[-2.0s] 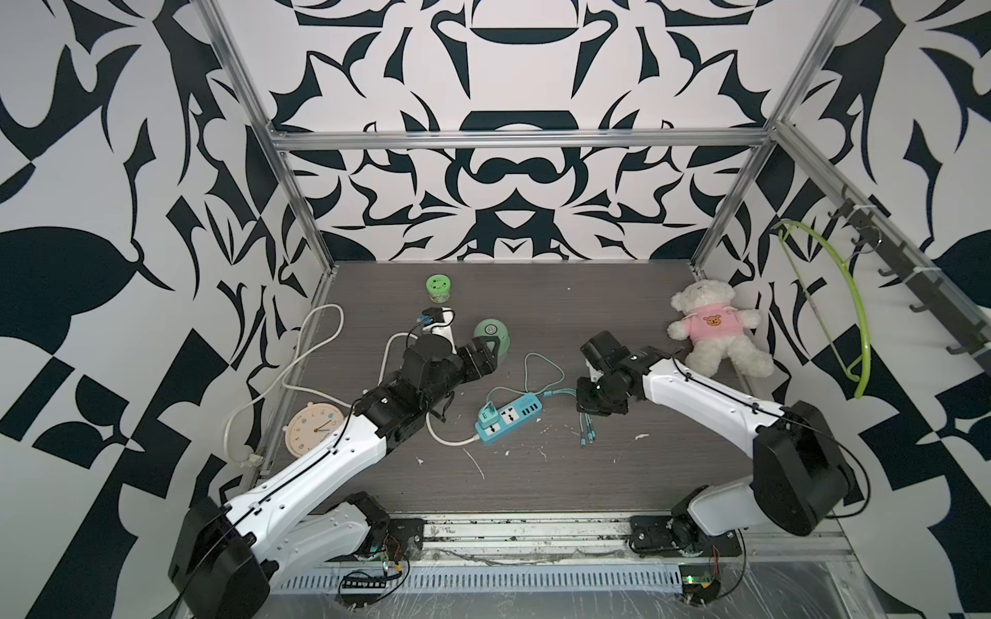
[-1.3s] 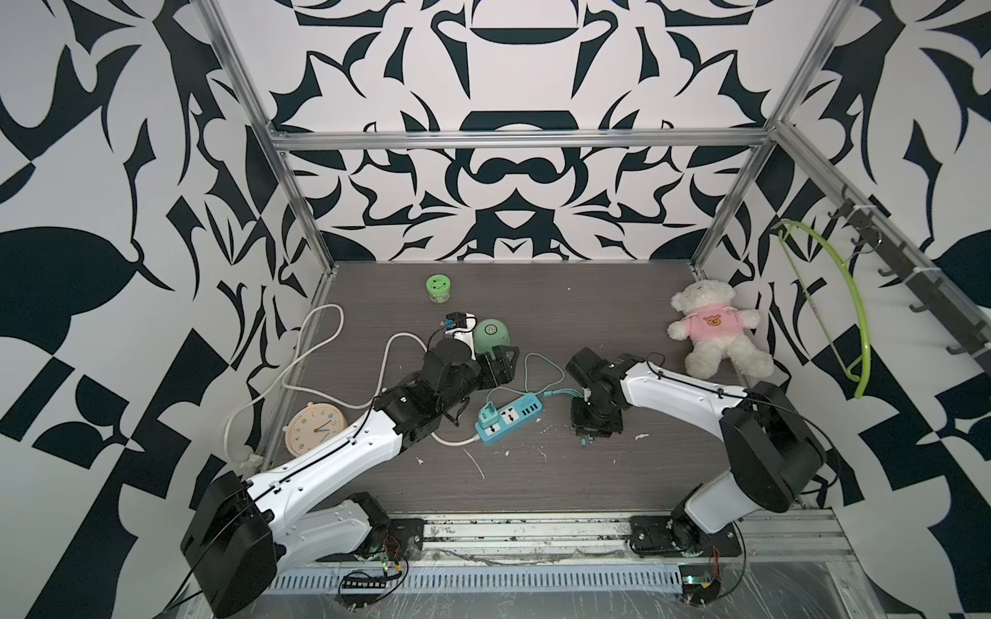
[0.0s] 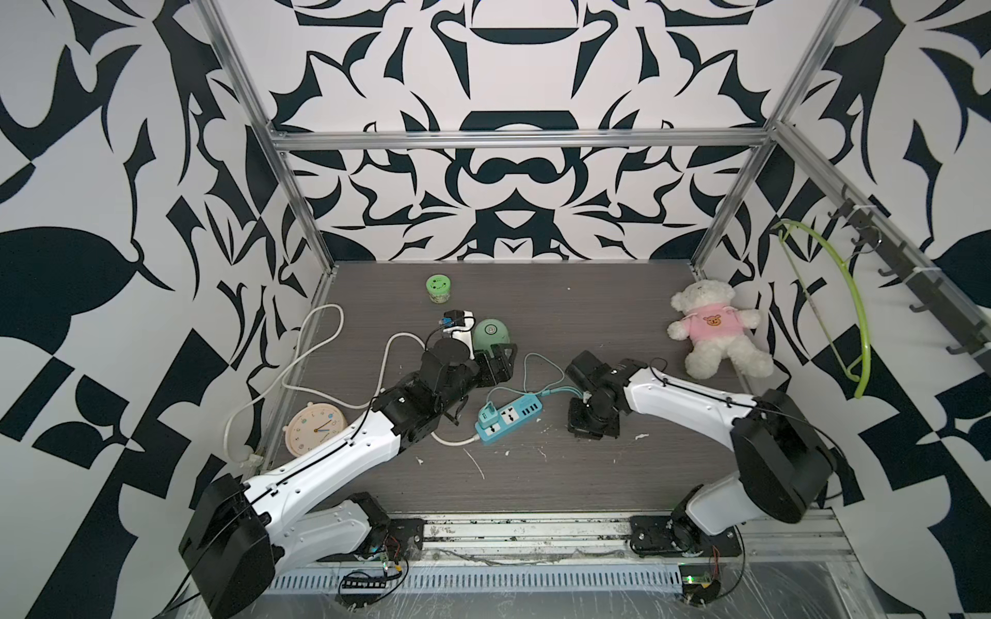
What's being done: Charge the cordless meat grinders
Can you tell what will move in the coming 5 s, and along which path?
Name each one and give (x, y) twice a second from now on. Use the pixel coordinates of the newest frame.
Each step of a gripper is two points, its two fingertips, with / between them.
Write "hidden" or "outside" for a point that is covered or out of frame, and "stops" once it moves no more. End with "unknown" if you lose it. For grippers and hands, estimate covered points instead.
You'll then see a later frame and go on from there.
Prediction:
teal multi-head charging cable: (551, 390) (553, 381) (548, 376) (543, 372) (543, 367) (546, 370) (550, 377) (551, 380) (550, 385) stops
robot's left gripper: (484, 351)/(515, 346) (527, 349)/(551, 326) (555, 369)/(570, 345) (561, 366)/(568, 354) (563, 359)/(563, 359) (567, 350)/(568, 350) (576, 362)/(576, 362) (576, 363)/(577, 363) (574, 367)/(577, 360) (507, 333)/(521, 323) (523, 354)/(534, 359)
robot's right gripper: (573, 435)/(573, 435) (580, 403)/(581, 403) (570, 390)/(570, 390) (561, 385)/(561, 385) (558, 375)/(568, 375) (583, 380)/(589, 363) (563, 378)/(564, 363) (557, 384)/(556, 373) (550, 372)/(550, 372) (560, 372)/(560, 372) (546, 375)/(546, 374)

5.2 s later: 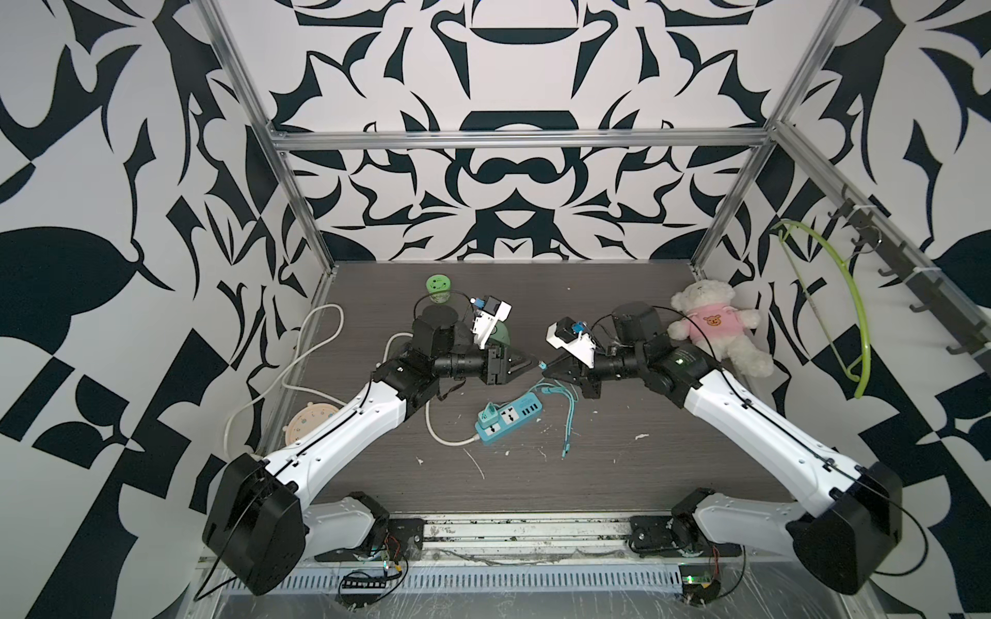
teal multi-head charging cable: (548, 390) (547, 387) (547, 384) (548, 381) (548, 380) (548, 378) (548, 378) (538, 384) (531, 382) stops
robot's left gripper: (529, 357)/(538, 362) (539, 360)/(540, 361) (533, 346)/(534, 346) (535, 342)/(535, 342) (537, 348)/(537, 347) (537, 348)/(538, 348) (532, 352)/(540, 346) (450, 323)/(469, 308) (461, 324)/(478, 312) (469, 323)/(484, 313) (472, 324)/(487, 316)
robot's right gripper: (542, 370)/(542, 370) (538, 367)/(538, 366) (540, 379)/(545, 364) (538, 358)/(544, 346) (537, 356)/(540, 350) (535, 353)/(537, 350) (535, 352)/(535, 352) (523, 357)/(524, 357) (513, 344)/(513, 344) stops

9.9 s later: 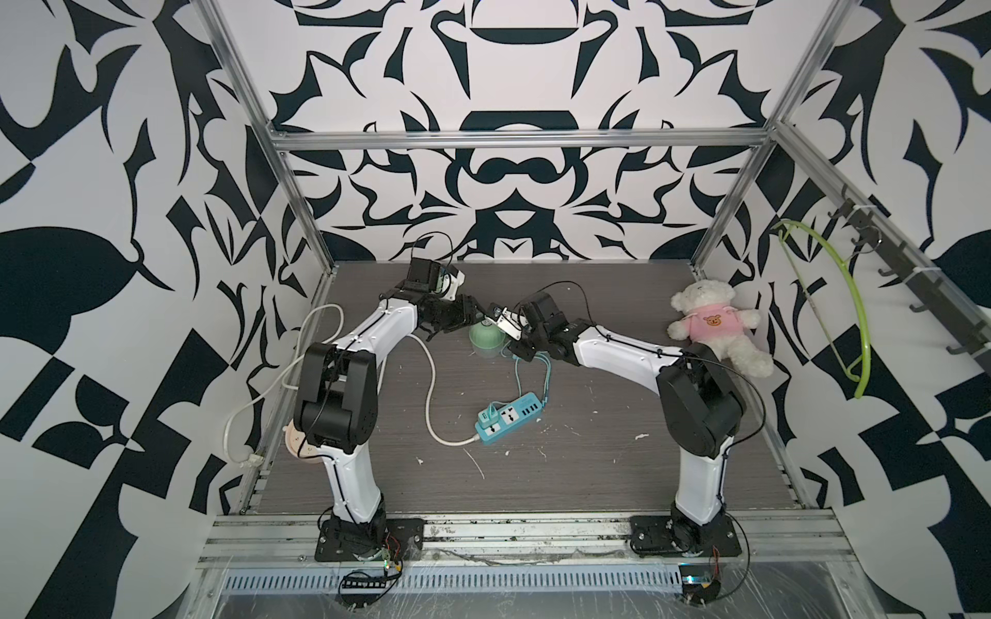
robot's left gripper: (472, 321)/(488, 316) (471, 318)/(486, 312) (474, 317)/(487, 312) (475, 316)/(488, 311) (476, 317)/(489, 313) (479, 320)/(492, 317) (482, 322)/(494, 320) (479, 323)/(494, 322) (476, 324)/(500, 322) (399, 323)/(435, 312) (343, 367)/(379, 352)
robot's right gripper: (504, 332)/(504, 332) (500, 333)/(501, 333) (502, 333)/(502, 333) (502, 331)/(502, 330) (503, 331)/(503, 331) (505, 334)/(505, 334) (507, 336)/(507, 336) (504, 340)/(506, 338) (497, 337)/(509, 321) (563, 349)/(587, 338) (625, 364)/(653, 362)

